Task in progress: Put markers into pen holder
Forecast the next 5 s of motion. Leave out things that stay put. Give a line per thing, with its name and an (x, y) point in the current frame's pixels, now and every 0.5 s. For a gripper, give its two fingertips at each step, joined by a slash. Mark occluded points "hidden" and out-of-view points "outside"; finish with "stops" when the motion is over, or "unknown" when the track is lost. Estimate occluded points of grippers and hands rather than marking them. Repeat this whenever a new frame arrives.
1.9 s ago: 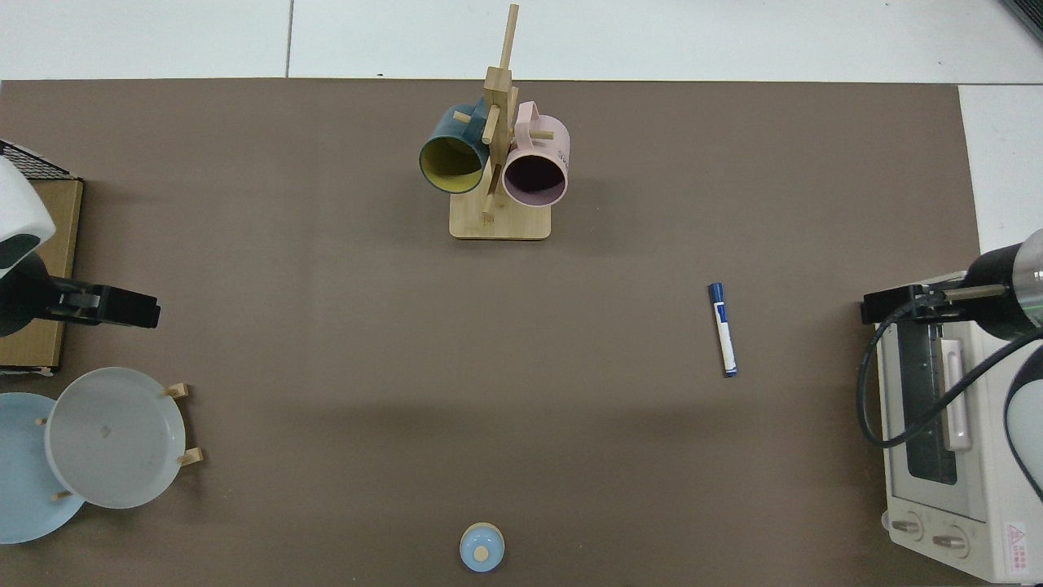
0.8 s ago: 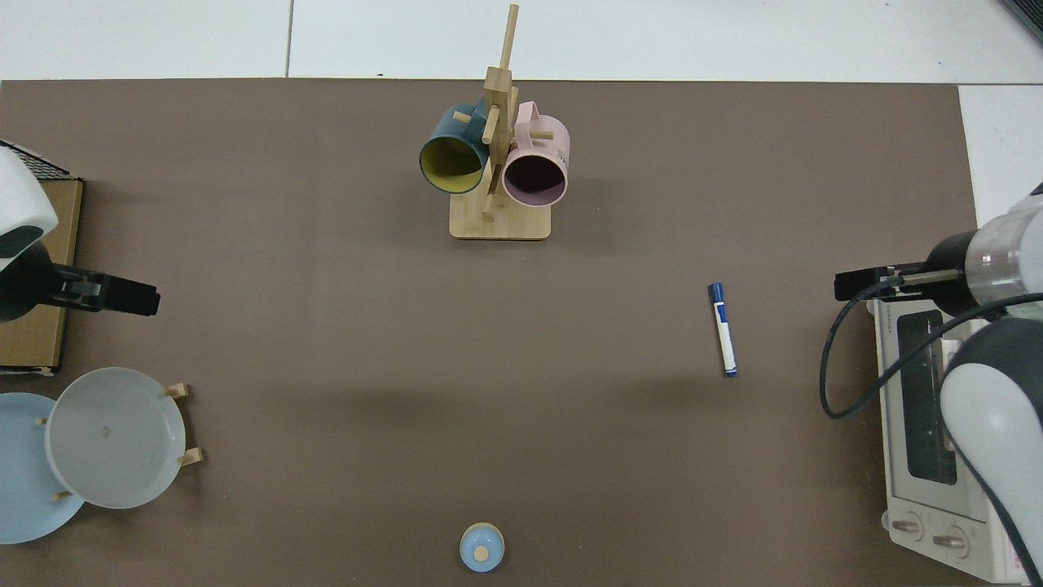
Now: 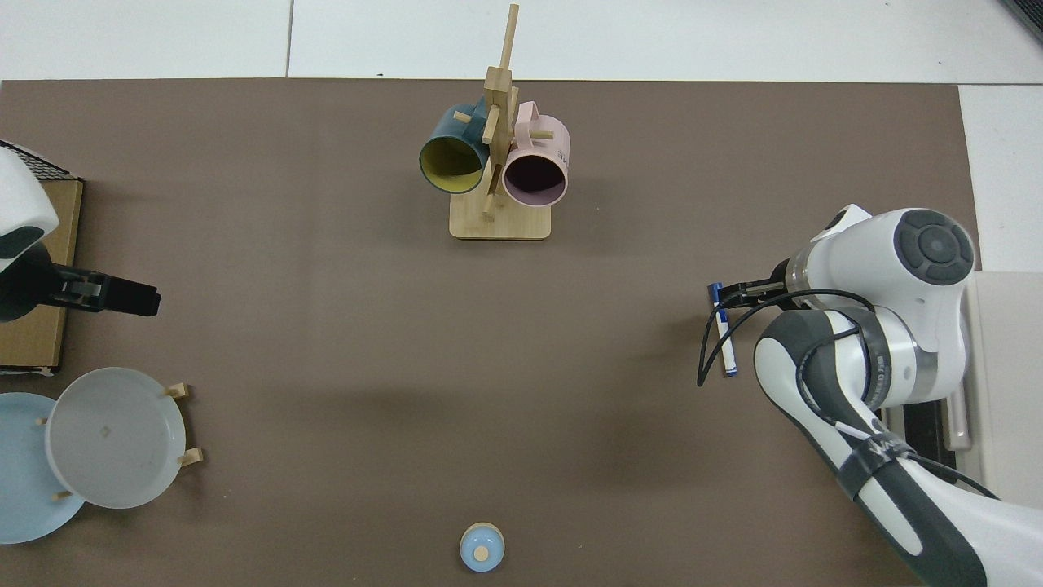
white marker with blue cap: (722, 329) (722, 329) (722, 329) (722, 329) (722, 313) (711, 299) (645, 336) (582, 366) (525, 377) (510, 371) (510, 369)
robot's left gripper: (151, 305)/(65, 293) (153, 307)/(67, 294) (153, 307)/(68, 295) (153, 307)/(68, 295) (154, 307)/(69, 295) (167, 316)/(84, 296) (201, 338)/(146, 279) (332, 367)/(303, 293) (426, 418)/(409, 338) (451, 442)/(440, 361) (481, 437)/(471, 361)
robot's right gripper: (785, 298)/(727, 303) (755, 298)/(700, 304) (744, 301)/(703, 305) (738, 303)/(706, 306) (729, 294)/(719, 293) (732, 275)/(723, 268) (677, 322)/(671, 311) (619, 365)/(616, 351) (567, 382)/(565, 368) (546, 371)/(545, 358) (554, 366)/(552, 353)

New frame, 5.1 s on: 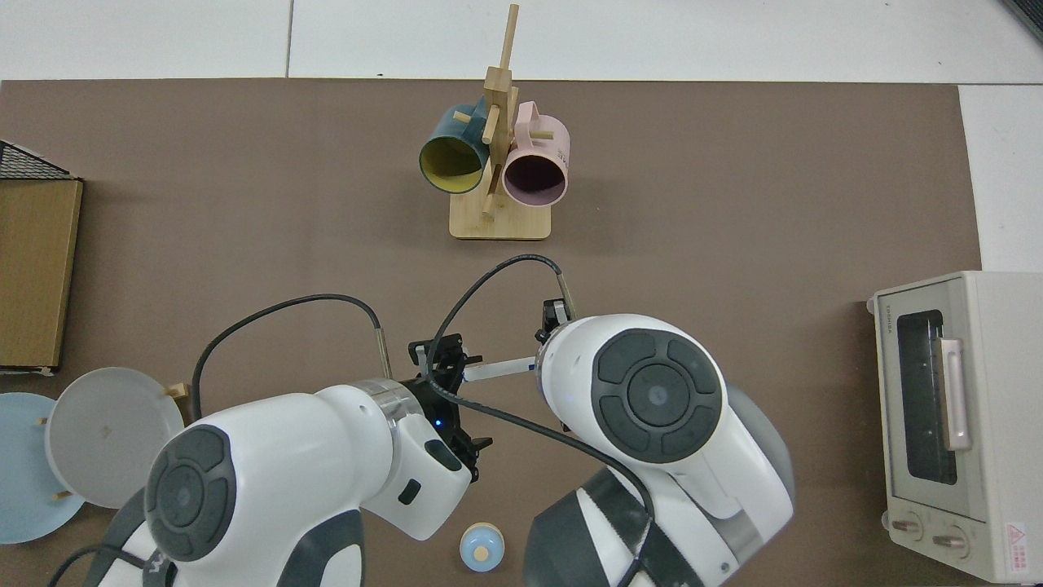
white marker with blue cap: (510, 369) (508, 377) (508, 377) (508, 389) (403, 380) (195, 346) (47, 315) hidden hidden hidden hidden
robot's left gripper: (486, 436)/(476, 361) (489, 392)/(486, 370) (490, 388)/(487, 373) (496, 399)/(494, 385) (383, 393)/(381, 380) (137, 361)/(135, 348) outside outside outside outside outside
robot's right gripper: (554, 366)/(553, 353) (557, 373)/(555, 360) (559, 373)/(556, 360) (582, 386)/(564, 321) (722, 365)/(664, 307) (906, 315)/(825, 294) (933, 321)/(850, 314) (948, 314)/(865, 313) (1002, 335)/(914, 334) (1014, 339)/(924, 342) (997, 327)/(905, 334)

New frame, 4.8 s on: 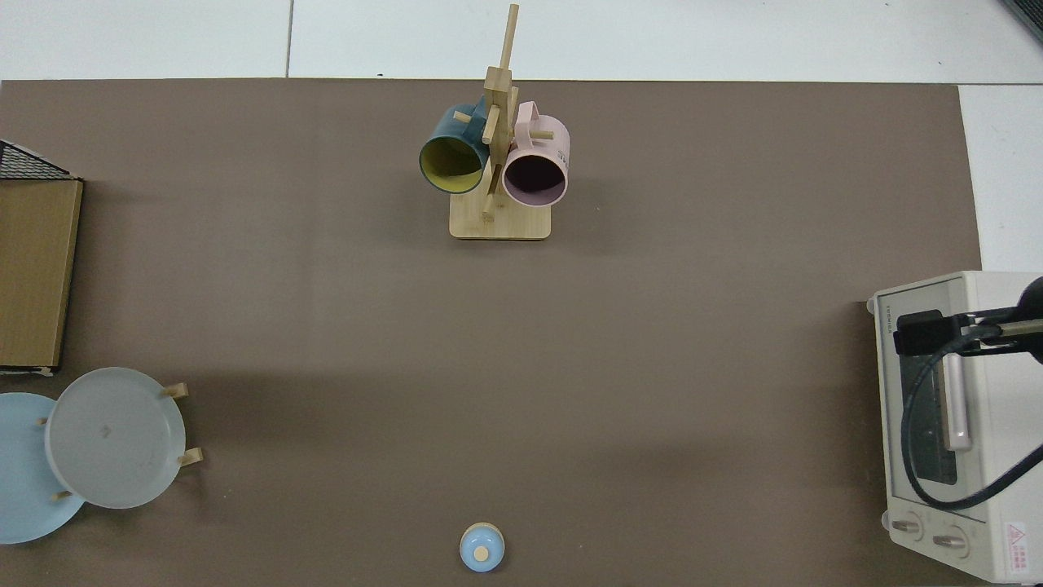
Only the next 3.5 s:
robot's left gripper: outside outside outside (54, 327)/(9, 262) (158, 274)/(82, 247) (122, 221)/(36, 210) (104, 286)/(10, 284) (132, 298)/(39, 293)

